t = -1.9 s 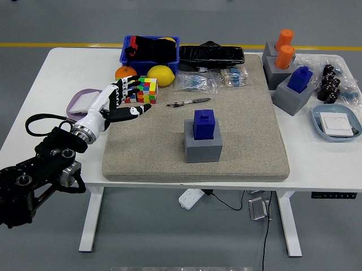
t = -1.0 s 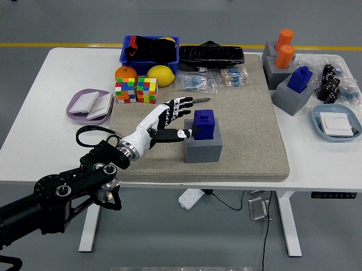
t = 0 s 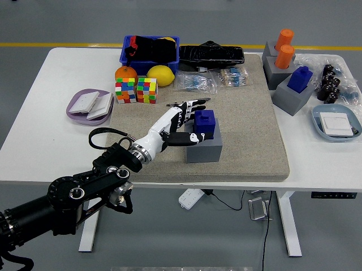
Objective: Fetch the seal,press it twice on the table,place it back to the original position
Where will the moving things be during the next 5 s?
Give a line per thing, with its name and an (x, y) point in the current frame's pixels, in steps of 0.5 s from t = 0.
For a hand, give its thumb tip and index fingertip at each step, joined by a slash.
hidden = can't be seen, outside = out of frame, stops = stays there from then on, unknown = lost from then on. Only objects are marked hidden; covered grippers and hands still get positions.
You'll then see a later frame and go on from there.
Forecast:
blue square seal: (204, 125) (205, 126) (205, 126) (205, 126) (205, 126) (205, 127) (205, 122) (196, 104) (153, 97) (143, 114) (139, 123)
black and white robot hand: (212, 135)/(205, 102) (215, 137)/(208, 102) (213, 135)/(207, 101) (211, 132)/(206, 101) (209, 132)/(205, 102) (209, 130)/(204, 102) (210, 123)/(203, 96) (200, 104)/(192, 76) (158, 95)/(143, 72) (147, 113)/(137, 91) (143, 121)/(133, 100)

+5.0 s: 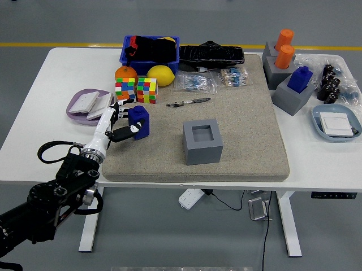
blue square seal: (139, 123) (135, 126) (144, 115) (167, 105) (200, 104) (204, 114) (206, 121) stops
black and white robot hand: (143, 121)/(133, 100) (137, 127)/(128, 108) (146, 118)/(137, 97) (168, 109)/(162, 84) (202, 109)/(200, 80) (206, 119)/(206, 91) (209, 127)/(209, 99) stops

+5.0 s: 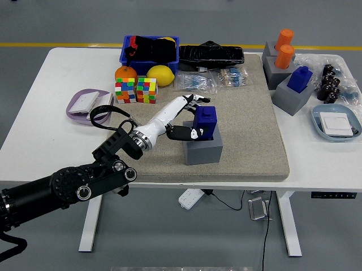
blue square seal: (205, 123) (203, 116) (197, 113) (196, 119) (201, 124) (203, 124) (204, 125) (204, 126) stops
black and white robot hand: (208, 129)/(209, 101) (205, 123)/(205, 95) (200, 119)/(197, 91) (200, 125)/(197, 98) (205, 130)/(202, 102) (207, 130)/(205, 102) (208, 131)/(205, 103) (208, 133)/(206, 105) (208, 136)/(206, 107) (210, 142)/(205, 106) (211, 135)/(199, 97)

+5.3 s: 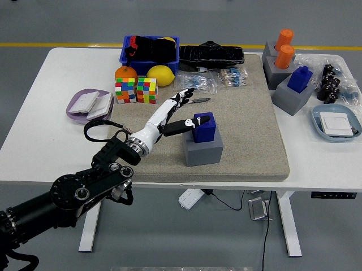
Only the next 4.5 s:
black and white robot hand: (209, 117)/(193, 89) (167, 76)/(150, 57) (120, 59)/(96, 40) (95, 62)/(65, 38) (89, 62)/(61, 38) (88, 58)/(60, 34) (86, 53)/(59, 28) (84, 54)/(57, 28) (83, 56)/(58, 30) (85, 58)/(60, 33)

